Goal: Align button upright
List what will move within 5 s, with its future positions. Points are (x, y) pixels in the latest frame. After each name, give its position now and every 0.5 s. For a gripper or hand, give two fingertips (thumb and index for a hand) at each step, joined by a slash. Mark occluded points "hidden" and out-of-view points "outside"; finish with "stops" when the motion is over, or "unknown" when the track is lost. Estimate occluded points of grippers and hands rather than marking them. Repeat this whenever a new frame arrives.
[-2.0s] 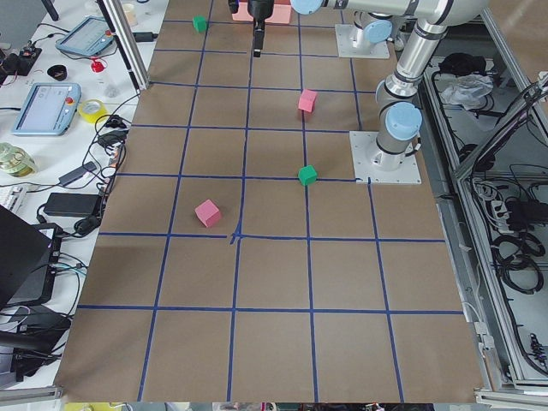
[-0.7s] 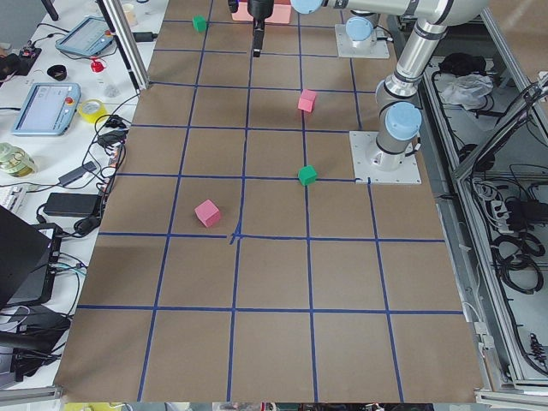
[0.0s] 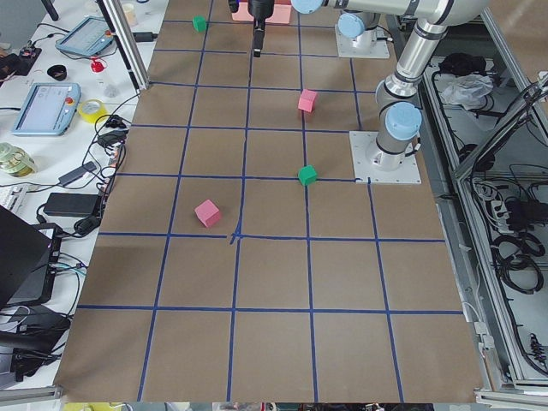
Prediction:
robot's right gripper: outside outside outside outside (259, 6)/outside (261, 9)/outside (261, 10)/(262, 1) (261, 11)/(262, 2) (262, 12)/(263, 3) (262, 9)/(262, 5) outside

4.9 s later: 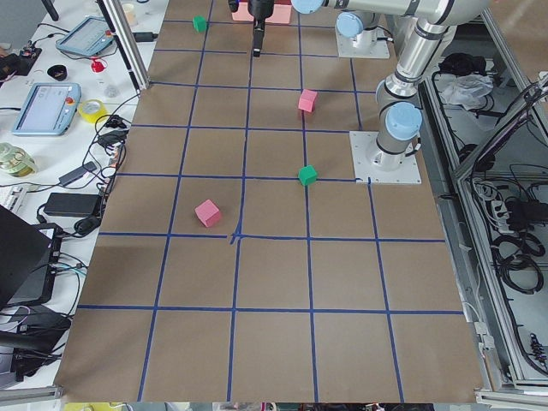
yellow-capped push button: hidden hidden hidden (244, 13) (246, 56) (249, 70) (252, 82) (253, 88) stops
robot's right gripper: (261, 1)/outside outside outside (239, 33)/(239, 28) (239, 62)/(240, 57) (244, 85)/(244, 79) (247, 93)/(248, 87) (247, 93)/(247, 88) (247, 92)/(247, 87) (248, 92)/(249, 86) (247, 85)/(248, 73)

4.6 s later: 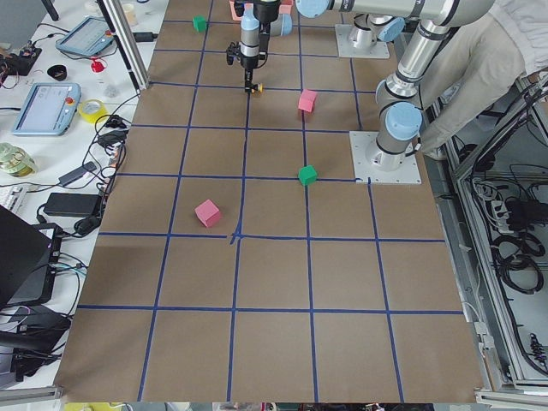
yellow-capped push button: (253, 88) (253, 88) (253, 88) (253, 88) (253, 88) (253, 88) (253, 88) (253, 88) (251, 87) (244, 84) (237, 80)
robot's left gripper: (261, 60)/(262, 43) (262, 61)/(262, 44) (259, 63)/(259, 46) (252, 67)/(252, 51) (249, 83)/(249, 66) (251, 88)/(250, 72) (258, 92)/(255, 78) (259, 95)/(257, 81) (258, 95)/(258, 84) (256, 91)/(256, 85) (241, 85)/(242, 78)
robot's right gripper: (248, 90)/(249, 83) (247, 81)/(248, 68) (247, 41)/(248, 28) (259, 0)/outside outside stops

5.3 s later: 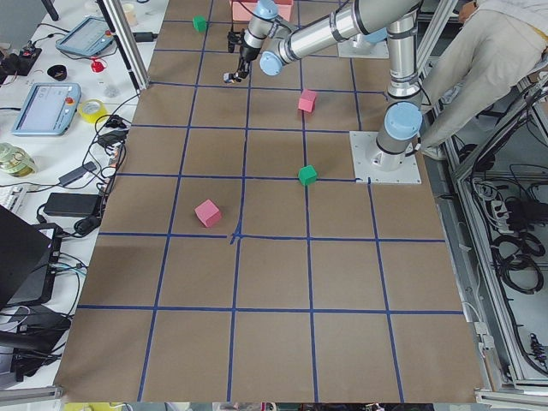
yellow-capped push button: (232, 78) hidden hidden hidden hidden hidden (251, 80) stops
human hand: (462, 13)/(460, 21) outside outside outside outside outside (535, 13)/(540, 23) (534, 51)/(530, 60) outside outside outside
robot's left gripper: (238, 82)/(238, 75) (245, 70)/(241, 62) (250, 67)/(243, 62) (253, 69)/(246, 65) (256, 73)/(249, 69) (257, 75)/(250, 71) (259, 79)/(246, 72) (255, 71)/(240, 60) (258, 58)/(246, 43) (259, 58)/(259, 43) (259, 57)/(265, 43)

